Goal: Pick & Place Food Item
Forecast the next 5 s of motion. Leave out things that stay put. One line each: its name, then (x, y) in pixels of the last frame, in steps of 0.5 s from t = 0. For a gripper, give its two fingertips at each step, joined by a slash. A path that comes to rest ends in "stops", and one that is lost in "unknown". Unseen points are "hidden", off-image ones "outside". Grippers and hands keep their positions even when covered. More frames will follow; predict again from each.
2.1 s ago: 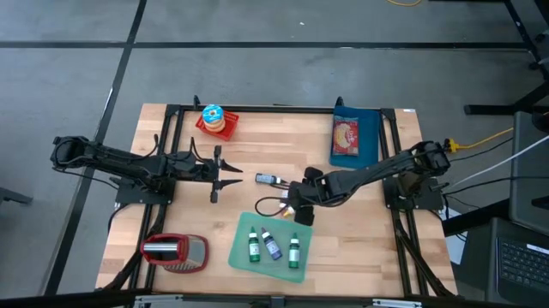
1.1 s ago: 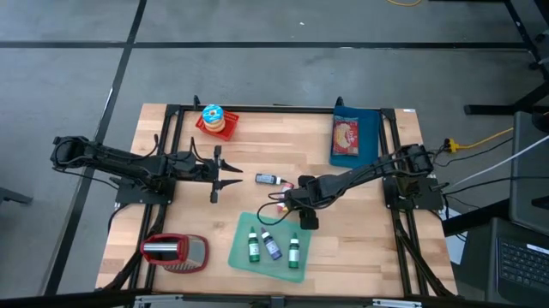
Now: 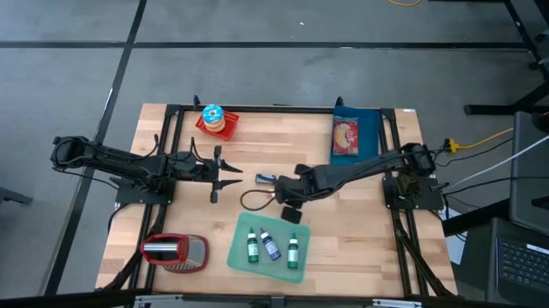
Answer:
yellow dropper bottle: hidden (262, 205) (255, 234) hidden hidden (268, 256) stops
robot's right gripper: (288, 199)/(289, 195) (258, 213)/(262, 209) (251, 240)/(254, 239) (274, 257)/(279, 258) (266, 252)/(279, 253) (255, 240)/(266, 238) (261, 213)/(271, 202) (277, 196)/(283, 184) (289, 196)/(292, 184) (285, 194)/(289, 183) (287, 194)/(288, 191)

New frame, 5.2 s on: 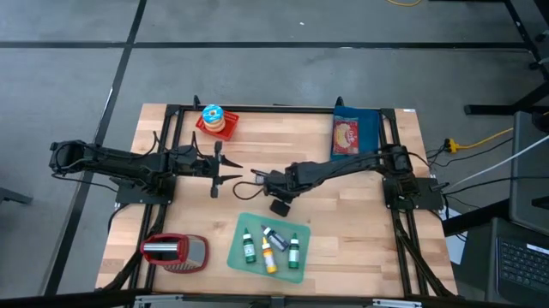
red dropper bottle: hidden hidden (248, 220) (251, 239) (253, 241) (254, 242) stops
robot's right gripper: (283, 195)/(285, 191) (258, 201)/(261, 198) (247, 227)/(250, 226) (248, 252)/(252, 252) (253, 254)/(260, 254) (246, 248)/(256, 248) (255, 244)/(263, 241) (248, 219)/(254, 214) (259, 230)/(262, 227) (265, 233)/(266, 233) (276, 240)/(276, 240)

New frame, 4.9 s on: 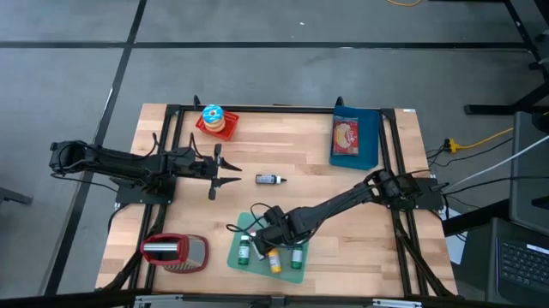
yellow dropper bottle: (274, 256) (274, 257) (275, 257) (274, 261) (275, 261) (275, 260) hidden hidden hidden (284, 238) (284, 238)
red dropper bottle: (256, 245) (257, 243) (258, 244) (255, 245) (254, 245) (256, 243) (260, 239) (261, 235) stops
green plastic tray: (269, 247) (269, 247) (269, 247) (269, 247) (269, 247) (269, 246) (272, 242) (274, 237) stops
green dropper bottle: (244, 248) (244, 248) (244, 248) (243, 248) (243, 248) (243, 247) (245, 243) (247, 239) stops
purple dropper bottle: hidden hidden (277, 236) hidden hidden hidden hidden hidden hidden (288, 228) (288, 228)
robot's left gripper: (242, 171)/(242, 179) (242, 171)/(242, 179) (242, 171)/(242, 179) (242, 172)/(241, 179) (242, 173)/(241, 180) (242, 173)/(241, 181) (242, 174)/(241, 181) (242, 174)/(241, 181) (242, 174)/(241, 181) (242, 168)/(242, 175) (247, 160)/(247, 172)
robot's right gripper: (274, 236)/(274, 236) (275, 242)/(275, 242) (283, 232)/(283, 232) (270, 250)/(270, 250) (270, 253)/(270, 253) (265, 265)/(265, 265) (271, 253)/(271, 253) (272, 236)/(272, 236) (265, 222)/(265, 222) (270, 188)/(274, 183) (270, 171)/(281, 160)

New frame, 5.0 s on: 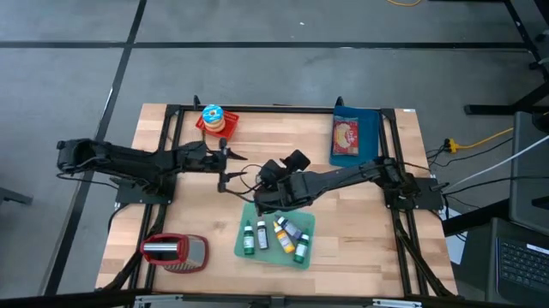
robot's left gripper: (247, 160)/(247, 172) (265, 163)/(264, 174) (265, 154)/(266, 166) (240, 142)/(241, 156) (226, 142)/(227, 155) stops
robot's right gripper: (270, 171)/(281, 160) (274, 173)/(288, 162) (293, 170)/(303, 161) (279, 164)/(286, 155) (241, 171)/(245, 159) (244, 163)/(249, 153) (246, 182)/(249, 170) (288, 170)/(293, 161) (279, 183)/(281, 175) stops

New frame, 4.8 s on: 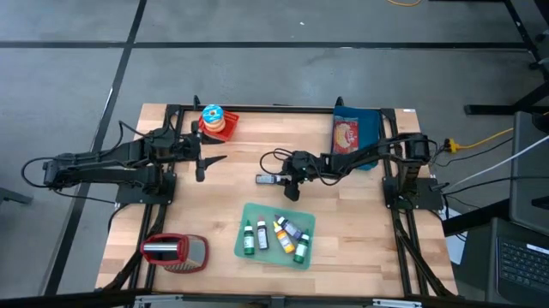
black dropper bottle: (270, 180) (269, 178) (268, 175) (254, 182) (257, 224) (259, 223) (259, 216) (262, 210) stops
green dropper bottle: (302, 246) (302, 246) (302, 246) (302, 246) (302, 246) (302, 245) (305, 234) stops
robot's left gripper: (225, 143)/(227, 156) (225, 143)/(227, 156) (225, 143)/(227, 156) (225, 143)/(227, 156) (225, 143)/(227, 156) (225, 143)/(227, 156) (226, 142)/(227, 155) (226, 140)/(228, 153) (226, 136)/(227, 150) (200, 151)/(196, 166) (189, 153)/(186, 167)
robot's right gripper: (276, 183)/(278, 175) (274, 183)/(276, 175) (274, 179)/(275, 175) (262, 186)/(262, 181) (266, 224)/(264, 219) (268, 225)/(267, 216) (262, 225)/(261, 210) (260, 233)/(258, 219) (270, 237)/(266, 222) (305, 248)/(292, 232) (345, 233)/(333, 217)

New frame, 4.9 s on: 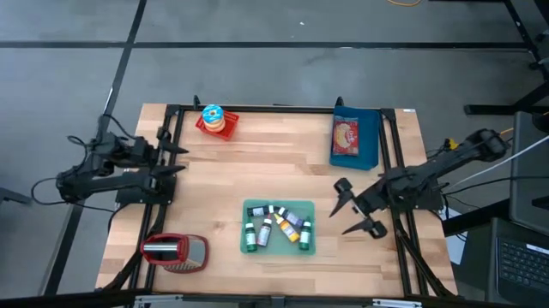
robot's left gripper: (188, 152)/(185, 166) (186, 157)/(182, 171) (186, 157)/(181, 171) (204, 157)/(203, 171) (218, 157)/(219, 170) (218, 155)/(220, 167) (219, 152)/(221, 164) stops
robot's right gripper: (341, 235)/(329, 218) (365, 224)/(354, 207) (375, 215)/(365, 198) (359, 209)/(352, 193) (359, 212)/(351, 196) (355, 216)/(347, 200) stops

